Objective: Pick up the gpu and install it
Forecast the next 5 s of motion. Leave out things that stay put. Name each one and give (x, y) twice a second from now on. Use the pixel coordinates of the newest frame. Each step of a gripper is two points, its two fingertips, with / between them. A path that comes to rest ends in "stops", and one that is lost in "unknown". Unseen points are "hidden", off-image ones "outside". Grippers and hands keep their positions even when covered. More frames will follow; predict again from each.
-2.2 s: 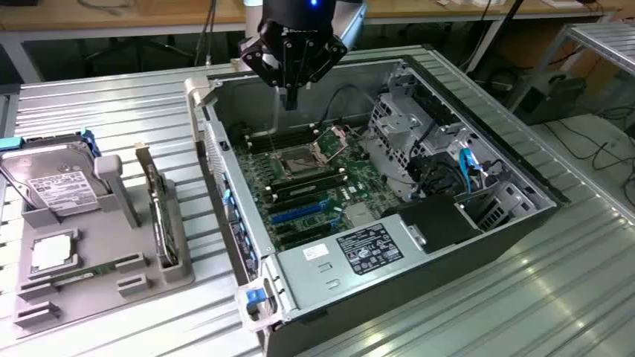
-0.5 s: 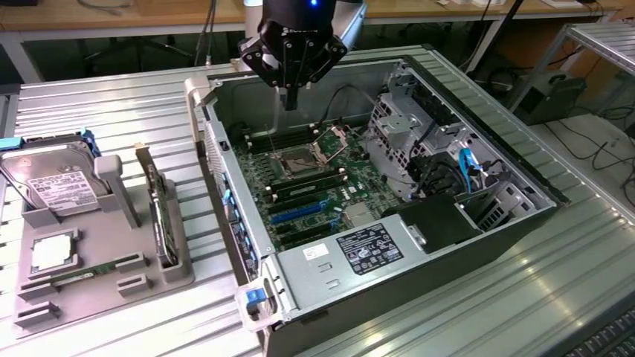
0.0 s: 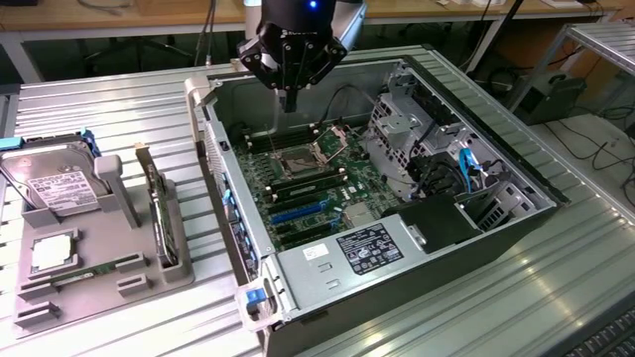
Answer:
gripper: (288, 110)/(288, 110) (279, 116)/(278, 116) (264, 121)/(263, 121) (246, 127)/(245, 127) (225, 133)/(225, 133) (206, 139)/(206, 139) (185, 145)/(184, 145) (160, 157)/(159, 157) (139, 166)/(138, 166) stops

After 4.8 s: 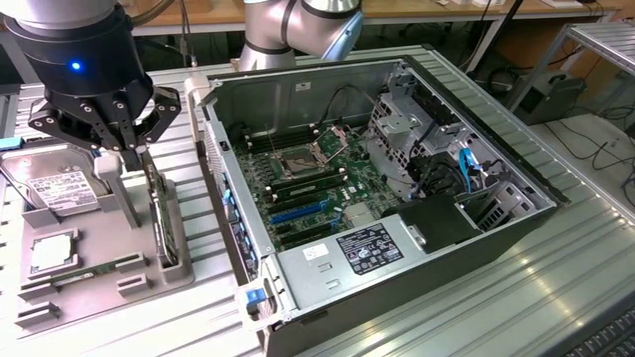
black keyboard: (605, 336) (605, 336) (604, 336) (596, 335) (589, 334) stops
gripper: (138, 167)/(137, 167) (138, 167)/(137, 167) (139, 167)/(135, 167) (148, 165)/(126, 169) (150, 165)/(124, 169) (150, 165)/(124, 169) (150, 165)/(125, 169) (152, 171)/(127, 176) (154, 178)/(130, 182) (156, 184)/(133, 189) (159, 192)/(136, 196)

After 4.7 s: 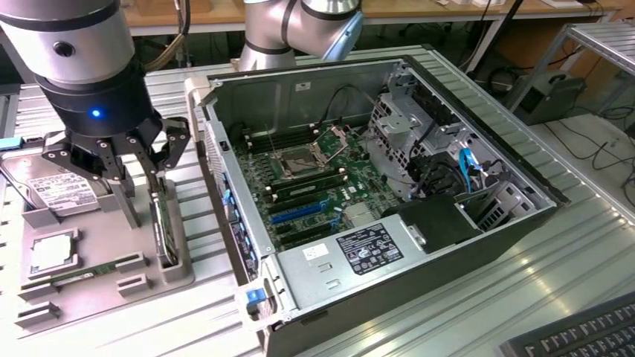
gripper: (158, 188)/(134, 193) (160, 195)/(137, 199) (162, 199)/(139, 204) (164, 203)/(142, 207) (166, 206)/(144, 210) (167, 210)/(146, 214) (167, 212)/(147, 217) (169, 214)/(149, 219) stops

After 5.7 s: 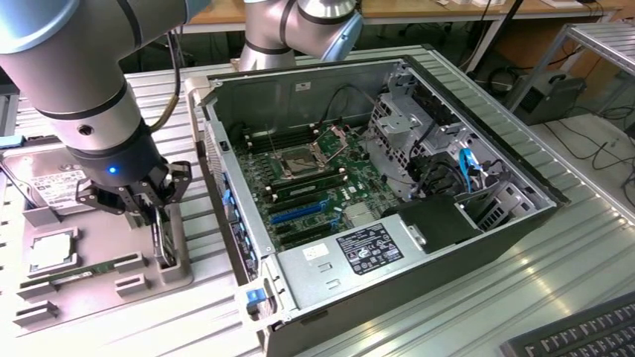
graphics card: (157, 215) (157, 215) (160, 214) (163, 213) (166, 212) (167, 210) (167, 207) (164, 199) (160, 190) (158, 178) (161, 164)
gripper: (167, 219)/(153, 222) (167, 219)/(154, 222) (169, 218)/(157, 221) (174, 216)/(162, 219) (175, 215)/(164, 218) (174, 213)/(162, 217) (171, 209)/(159, 213) (168, 205)/(155, 208) (163, 194)/(149, 197) (161, 181)/(147, 184) (162, 168)/(147, 171)

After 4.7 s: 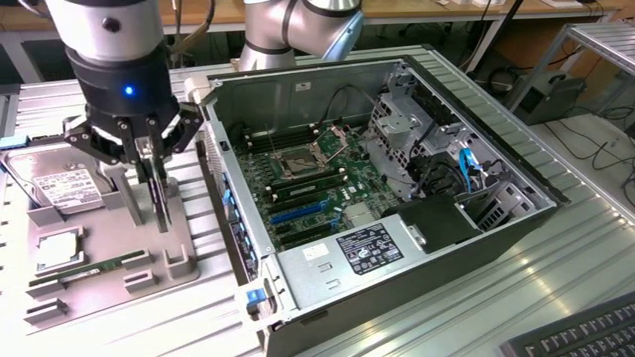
graphics card: (157, 173) (163, 158) (170, 144) (183, 131) (201, 119) (223, 110) (248, 109) (266, 109) (282, 110) (296, 111) (311, 113)
gripper: (161, 176)/(147, 179) (164, 164)/(149, 167) (173, 147)/(158, 150) (186, 132)/(170, 134) (206, 113)/(190, 115) (229, 102)/(213, 104) (249, 99)/(234, 100) (269, 97)/(255, 99) (287, 98)/(273, 100) (304, 101)/(291, 102) (322, 104)/(310, 105)

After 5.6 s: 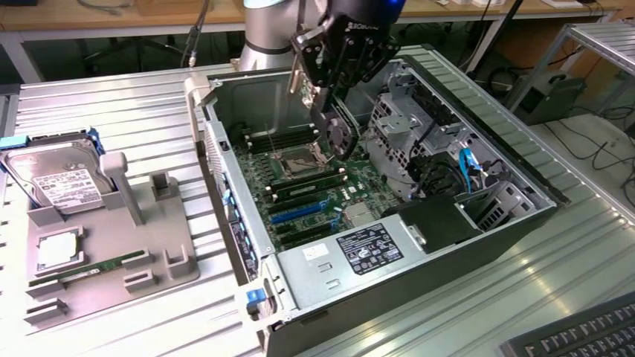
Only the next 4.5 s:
graphics card: (328, 115) (343, 118) stops
gripper: (339, 107)/(328, 109) (353, 110)/(342, 112) (357, 113)/(347, 115) stops

